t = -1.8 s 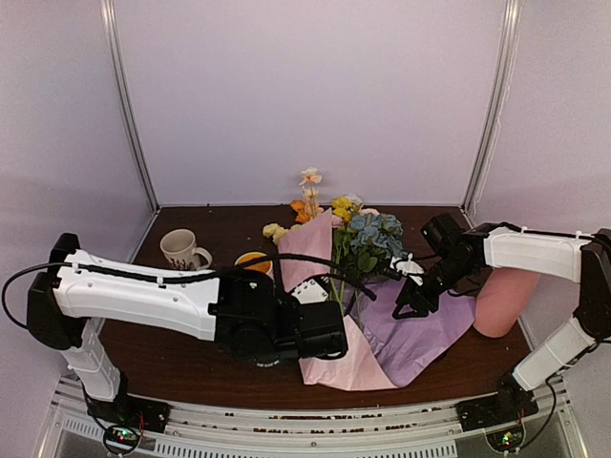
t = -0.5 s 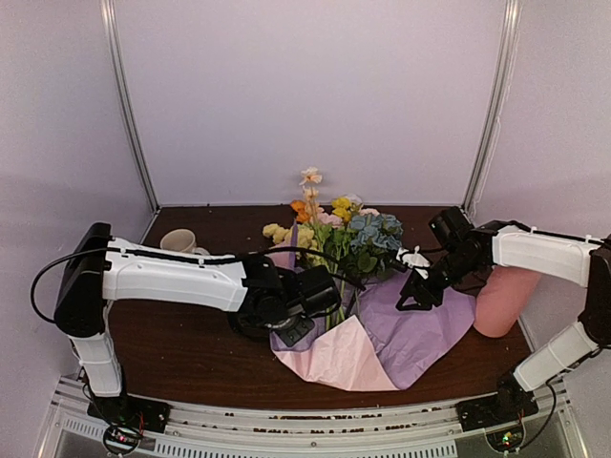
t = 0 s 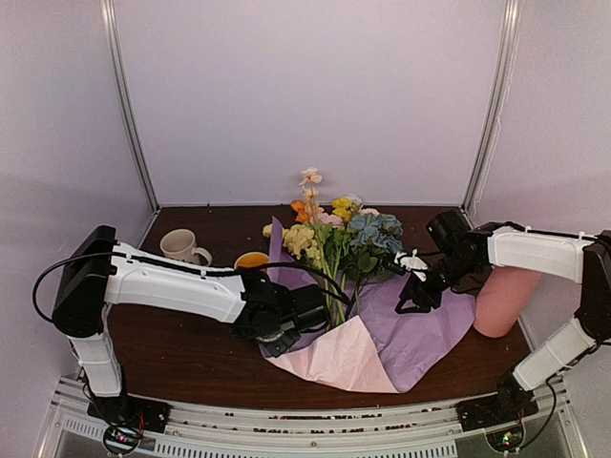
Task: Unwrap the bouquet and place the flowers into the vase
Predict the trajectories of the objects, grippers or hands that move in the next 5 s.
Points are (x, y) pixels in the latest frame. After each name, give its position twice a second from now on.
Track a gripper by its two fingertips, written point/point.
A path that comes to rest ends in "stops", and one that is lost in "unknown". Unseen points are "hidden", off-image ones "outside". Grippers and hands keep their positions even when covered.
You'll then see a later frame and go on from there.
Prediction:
purple and pink wrapping paper: (362, 319) (362, 319) (365, 319) (366, 319) (366, 319) (364, 319) (364, 323) (362, 328) stops
robot's left gripper: (274, 329)/(274, 329) (273, 325)/(273, 325) (264, 280)/(284, 295) (283, 260)/(305, 275) (269, 262)/(291, 275) (254, 253)/(277, 265) (255, 260)/(278, 273) (302, 297)/(317, 312) (304, 342)/(313, 355) (282, 364)/(290, 379) (326, 274)/(342, 288)
robot's right gripper: (398, 310)/(401, 298) (398, 314)/(401, 301) (395, 310)/(399, 296) (365, 336)/(366, 320) (353, 341)/(352, 334) (354, 355)/(353, 354) (355, 416)/(354, 415) (357, 437)/(347, 424) (389, 410)/(375, 389) (393, 329)/(393, 313) (396, 302)/(401, 287)

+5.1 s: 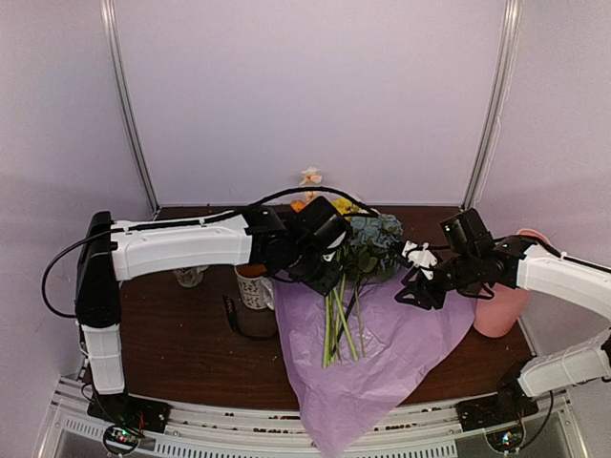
peach flower stem: (321, 256) (321, 256) (321, 256) (321, 256) (321, 256) (322, 254) (323, 252) (324, 250) (331, 225) (334, 201) (343, 163)
robot's left gripper: (321, 273)/(336, 282) (313, 288)/(330, 293) (315, 312)/(327, 316) (317, 325)/(328, 328) (322, 326)/(332, 330) (325, 329)/(329, 331) (324, 329)/(327, 330) (318, 330)/(319, 330) (318, 308)/(318, 308) (321, 300)/(322, 300) (344, 279)/(345, 279)
robot's right gripper: (397, 298)/(403, 283) (397, 300)/(403, 285) (397, 302)/(403, 286) (397, 302)/(403, 286) (398, 303)/(403, 287) (398, 305)/(403, 289) (398, 307)/(402, 291) (398, 308)/(402, 292) (397, 308)/(402, 292) (390, 284)/(400, 265) (358, 197)/(370, 190)

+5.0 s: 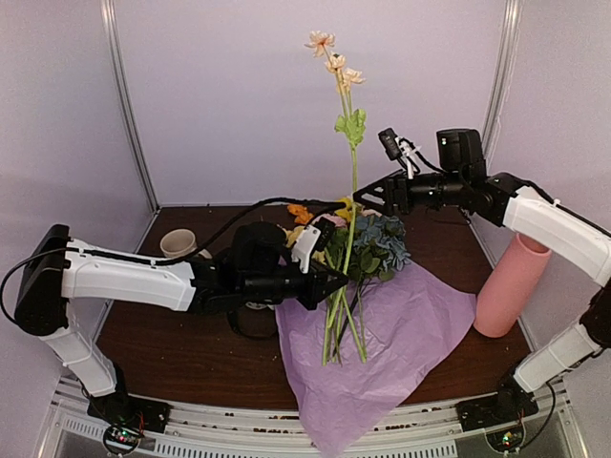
peach flower stem: (344, 160) (361, 147) (409, 105) (522, 78) (558, 92) (581, 114) (575, 163) (543, 103) (518, 120) (506, 161) (503, 185)
robot's left gripper: (345, 279)/(346, 279) (351, 286)/(351, 287) (343, 290)/(356, 301) (352, 291)/(365, 302) (357, 297)/(368, 306) (368, 296)/(379, 305) (369, 300)/(380, 308) (368, 302)/(379, 311) (364, 308)/(374, 317) (361, 309)/(372, 317) (358, 313)/(368, 322)
robot's right gripper: (356, 196)/(368, 189) (354, 166)/(355, 166) (417, 117)/(418, 116) (519, 88)/(521, 87) (555, 83)/(558, 82) (578, 60)/(581, 59) (609, 93)/outside (548, 117)/(551, 115) (524, 139)/(527, 138) (512, 188)/(514, 187) (518, 199)/(520, 198)

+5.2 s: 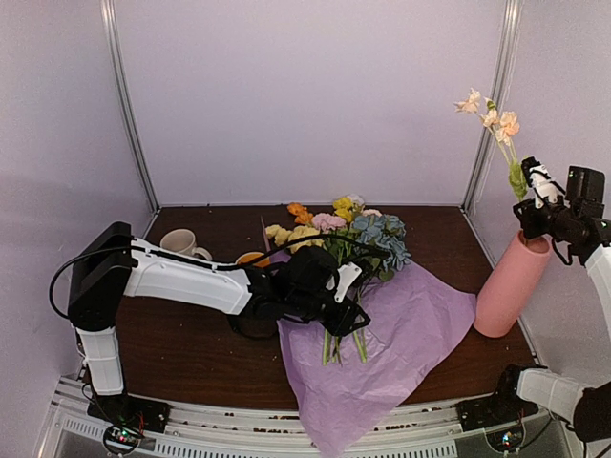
robot's left gripper: (358, 313)/(368, 322) (357, 314)/(367, 323) (356, 314)/(366, 323) (336, 297)/(349, 306) (309, 287)/(323, 291) (309, 301)/(321, 302) (313, 296)/(327, 295) (313, 292)/(324, 290) (317, 286)/(326, 284) (322, 283)/(322, 283) (314, 279)/(314, 279)
robot's right gripper: (515, 208)/(521, 206) (514, 209)/(531, 203) (519, 205)/(545, 195) (485, 205)/(497, 189) (403, 286)/(409, 267) (397, 294)/(405, 273) stops

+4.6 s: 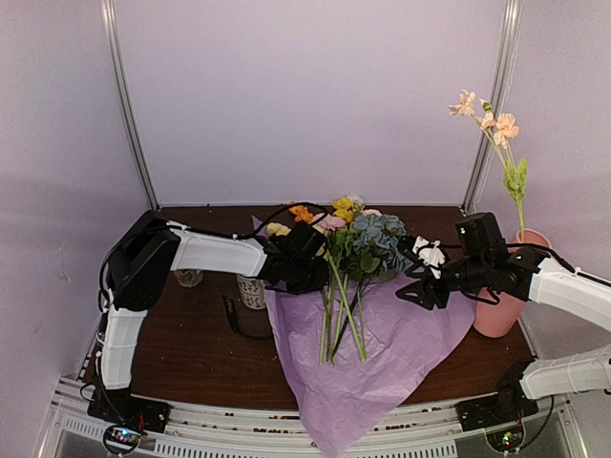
pale yellow rose stem: (306, 271) (302, 261) (310, 230) (328, 214) (332, 212) (332, 195) (344, 159) (348, 163) (344, 157) (348, 149) (368, 128)
robot's left gripper: (322, 283)/(322, 283) (310, 268)/(310, 268) (319, 251)/(319, 251) (327, 235)/(327, 235) (335, 240)/(335, 240) (339, 243)/(339, 244) (337, 261)/(350, 275) (347, 282)/(347, 283) (352, 274)/(352, 275) (355, 276)/(356, 277) (341, 267)/(359, 286)
robot's right gripper: (397, 294)/(405, 274) (397, 295)/(405, 275) (394, 284)/(402, 265) (371, 238)/(378, 224) (343, 210)/(345, 204) (333, 208)/(333, 207) (344, 171)/(344, 171) (349, 177)/(351, 175) (342, 211)/(346, 206) (339, 184)/(340, 183) (350, 172)/(350, 172)

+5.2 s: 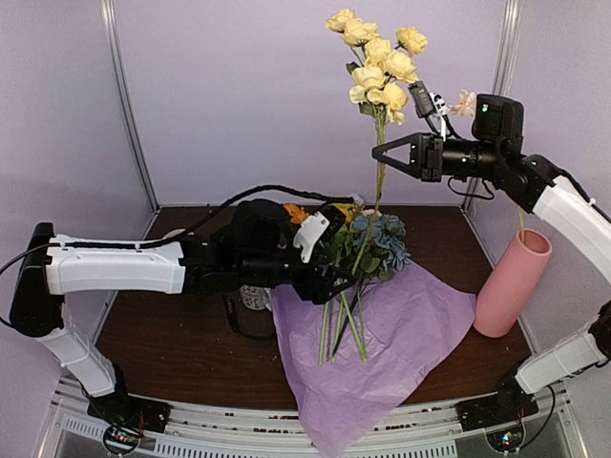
pale yellow rose stem: (374, 120) (476, 74) (530, 88) (554, 73) (572, 80) (549, 140) (533, 175) (528, 190) (527, 204) (528, 210) (527, 210)
robot's left gripper: (334, 258)/(354, 280) (304, 226)/(331, 254) (302, 230)/(328, 255) (295, 226)/(321, 249) (293, 224)/(320, 248) (293, 224)/(320, 248) (293, 224)/(319, 249) (294, 225)/(320, 249) (294, 225)/(320, 249) (294, 225)/(320, 249) (305, 229)/(330, 249)
robot's right gripper: (375, 152)/(375, 152) (469, 109)/(470, 108) (520, 140)/(521, 139) (547, 112)/(549, 112) (569, 119)/(571, 119) (543, 173)/(545, 174) (530, 208)/(532, 208) (524, 221)/(526, 221) (528, 209)/(540, 208) (537, 193)/(552, 192) (470, 186)/(478, 176)

